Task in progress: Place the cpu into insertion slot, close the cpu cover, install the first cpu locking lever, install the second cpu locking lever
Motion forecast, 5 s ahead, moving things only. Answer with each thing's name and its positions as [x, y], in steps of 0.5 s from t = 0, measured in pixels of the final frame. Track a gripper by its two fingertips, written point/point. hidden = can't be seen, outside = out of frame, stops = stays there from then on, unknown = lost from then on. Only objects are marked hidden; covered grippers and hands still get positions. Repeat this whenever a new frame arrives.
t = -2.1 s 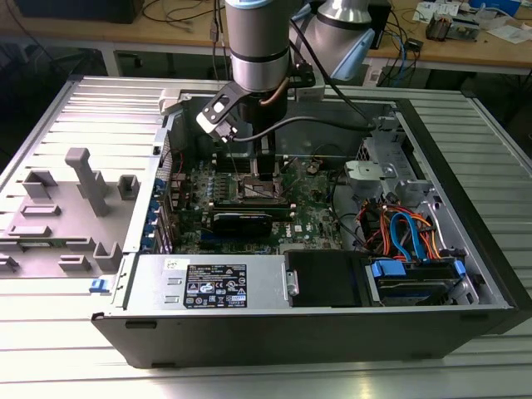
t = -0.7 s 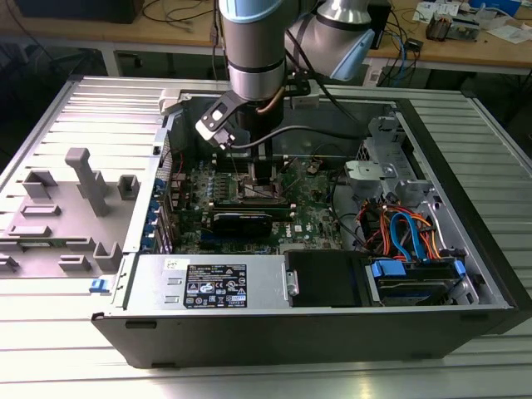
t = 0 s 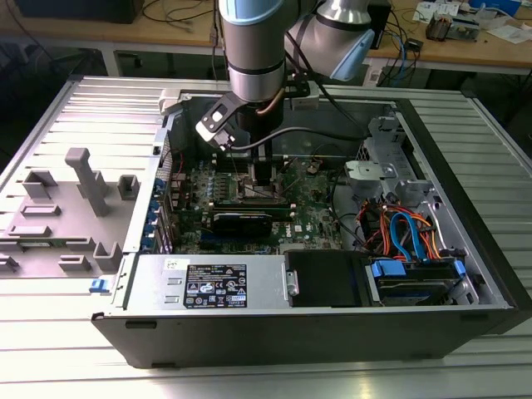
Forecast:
gripper: [263, 184]/[262, 166] [263, 184]/[262, 166] [263, 184]/[262, 167] [263, 187]/[261, 170] [262, 189]/[261, 172] [262, 191]/[261, 174] [261, 191]/[260, 174] [260, 192]/[259, 175] [259, 193]/[258, 177] stops

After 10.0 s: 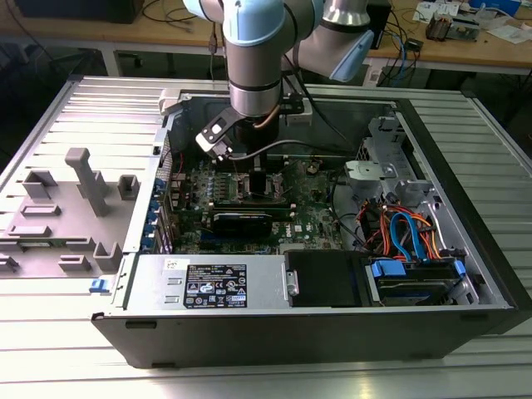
gripper: [257, 197]/[257, 176] [258, 197]/[257, 175] [258, 197]/[257, 176] [258, 197]/[257, 178] [258, 197]/[258, 179] [258, 197]/[258, 179] [259, 198]/[258, 177] [259, 194]/[258, 174] [259, 191]/[258, 170] [258, 187]/[258, 174] [258, 182]/[258, 179]

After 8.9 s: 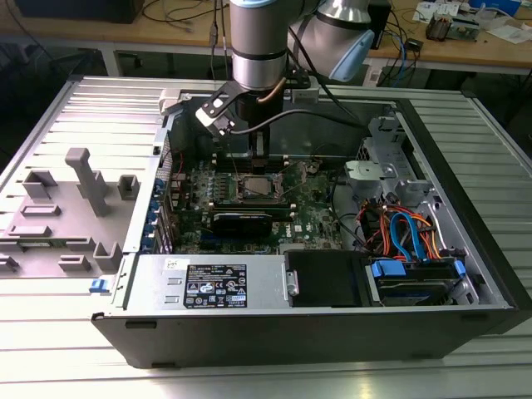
gripper: [259, 173]/[259, 173] [262, 173]/[262, 173] [262, 173]/[262, 173] [262, 173]/[262, 173] [262, 173]/[262, 173] [262, 173]/[262, 172] [265, 173]/[265, 172] [266, 171]/[266, 171] [268, 170]/[268, 170] [271, 169]/[271, 169] [274, 167]/[274, 167]

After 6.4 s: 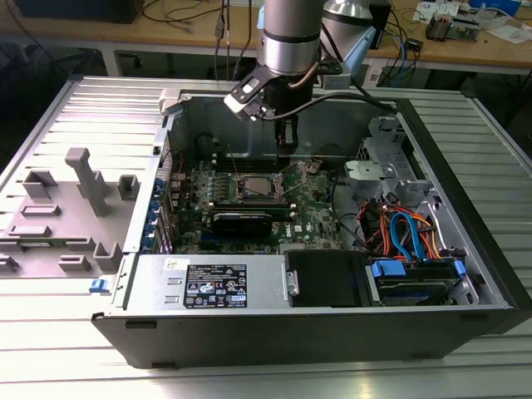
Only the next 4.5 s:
gripper: [281, 164]/[281, 164] [285, 164]/[284, 164] [285, 164]/[285, 164] [290, 164]/[290, 164] [298, 165]/[298, 164] [303, 165]/[303, 164] [303, 165]/[303, 164] [304, 165]/[304, 164] [305, 165]/[304, 164] [312, 165]/[312, 164]

